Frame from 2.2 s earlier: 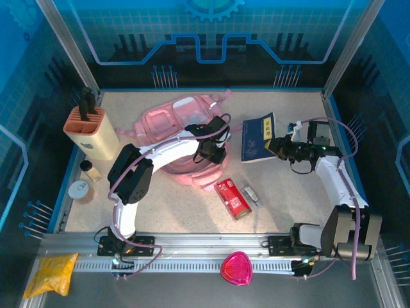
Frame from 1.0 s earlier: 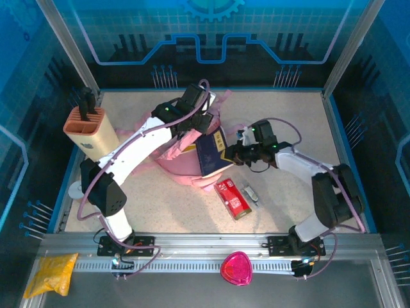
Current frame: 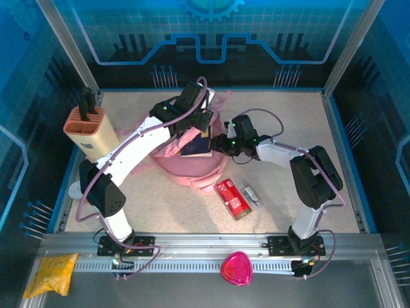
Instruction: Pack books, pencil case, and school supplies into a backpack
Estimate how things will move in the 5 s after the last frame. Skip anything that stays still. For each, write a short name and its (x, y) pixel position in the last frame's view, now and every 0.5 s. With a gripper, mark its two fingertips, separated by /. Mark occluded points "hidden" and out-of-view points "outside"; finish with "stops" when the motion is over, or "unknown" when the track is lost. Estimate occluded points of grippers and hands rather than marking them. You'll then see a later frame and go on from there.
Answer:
pink backpack: (183, 141) (183, 141) (183, 141) (184, 140) (183, 139) (184, 138) (185, 136) (188, 134) (205, 126) stops
robot's left gripper: (201, 113)/(202, 113) (201, 113)/(202, 113) (201, 113)/(201, 113) (208, 132)/(208, 132) (199, 136)/(212, 140) (139, 153)/(155, 145) (139, 154)/(148, 146) (155, 146)/(156, 145) (179, 153)/(184, 147) (167, 156)/(173, 148) (178, 151)/(178, 150)
robot's right gripper: (210, 145)/(216, 148) (202, 142)/(203, 142) (211, 144)/(217, 146) (232, 143)/(240, 146) (231, 147)/(242, 150) (211, 163)/(222, 165) (205, 170)/(217, 172) (209, 145)/(222, 149) (228, 120)/(247, 126) (226, 135)/(245, 138) (202, 164)/(219, 160)

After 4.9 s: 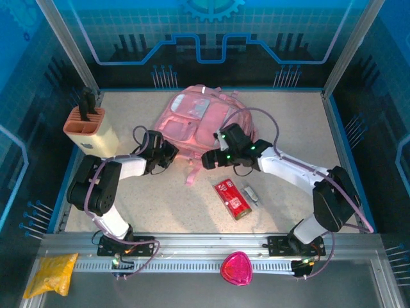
robot's left gripper: (177, 150)/(177, 149) (184, 153)/(185, 153) (186, 152)/(186, 151) (186, 152)/(186, 152) (185, 152)/(186, 152) (177, 150)/(177, 149) (169, 137)/(174, 131) (185, 160)/(193, 151) (202, 162)/(204, 158) (196, 156)/(196, 155) (178, 147)/(179, 147)
robot's right gripper: (206, 159)/(224, 156) (197, 172)/(208, 169) (199, 162)/(208, 160) (201, 161)/(206, 160) (204, 159)/(204, 159) (228, 165)/(228, 165) (220, 168)/(220, 168) (212, 170)/(212, 170) (212, 170)/(212, 170) (225, 166)/(225, 166) (225, 160)/(225, 160)

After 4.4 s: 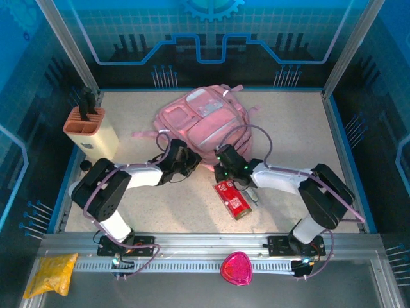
robot's left gripper: (199, 157)/(200, 157) (183, 151)/(184, 151) (161, 136)/(167, 130) (176, 160)/(184, 152) (187, 161)/(190, 158) (188, 160)/(188, 160) (174, 154)/(174, 154) (161, 140)/(164, 137) (176, 165)/(186, 155) (191, 163)/(195, 158) (185, 158)/(185, 157)
robot's right gripper: (219, 168)/(219, 168) (231, 161)/(231, 161) (199, 166)/(199, 166) (196, 170)/(196, 170) (196, 171)/(196, 171) (202, 169)/(202, 169) (223, 162)/(223, 162) (207, 166)/(207, 166) (203, 167)/(203, 167) (205, 168)/(205, 168) (221, 162)/(221, 162)

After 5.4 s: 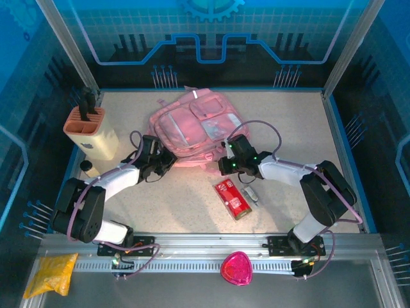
robot's left gripper: (174, 158)/(174, 157) (172, 157)/(181, 151) (193, 155)/(207, 149) (188, 153)/(207, 148) (187, 153)/(208, 147) (201, 163)/(211, 161) (194, 158)/(201, 156) (191, 150)/(204, 148) (209, 145)/(218, 145) (209, 141)/(215, 141) (203, 144)/(210, 144)
robot's right gripper: (221, 164)/(221, 164) (219, 153)/(232, 154) (222, 137)/(235, 143) (221, 137)/(232, 145) (221, 138)/(229, 144) (225, 136)/(225, 137) (226, 133)/(226, 133) stops

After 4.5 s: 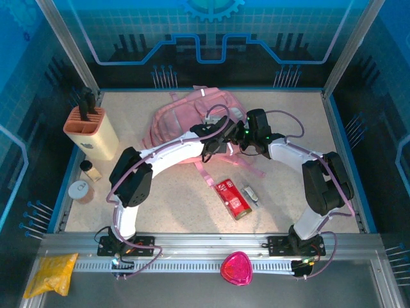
robot's left gripper: (209, 141)/(215, 141) (203, 144)/(210, 144) (205, 142)/(210, 142) (209, 141)/(210, 141) (208, 141)/(212, 141) (208, 143)/(209, 143) (200, 147)/(201, 147) (204, 149)/(205, 149) stops
robot's right gripper: (226, 132)/(226, 132) (226, 132)/(226, 132) (226, 131)/(226, 131) (227, 130)/(227, 130) (227, 130)/(227, 130) (227, 132)/(227, 132) (231, 133)/(231, 133) (240, 123)/(240, 123) (223, 139)/(229, 147) (217, 136)/(221, 143) (219, 139)/(219, 139)

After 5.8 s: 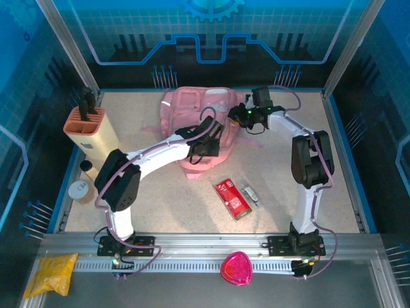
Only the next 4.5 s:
pink backpack: (200, 126) (200, 127) (201, 127) (205, 126) (207, 125) stops
robot's left gripper: (210, 146)/(211, 146) (213, 147)/(213, 147) (208, 148)/(209, 149) (184, 149)/(185, 149) (200, 148)/(200, 148) (202, 150)/(202, 150) (201, 149)/(201, 149) (183, 141)/(183, 141) (174, 128)/(174, 128) (164, 129)/(174, 128)
robot's right gripper: (229, 116)/(232, 119) (219, 134)/(224, 140) (219, 138)/(219, 138) (230, 128)/(230, 128) (231, 130)/(237, 138) (213, 140)/(219, 149) (216, 143)/(216, 143) (222, 143)/(222, 143) (222, 142)/(222, 142) (219, 142)/(226, 147)

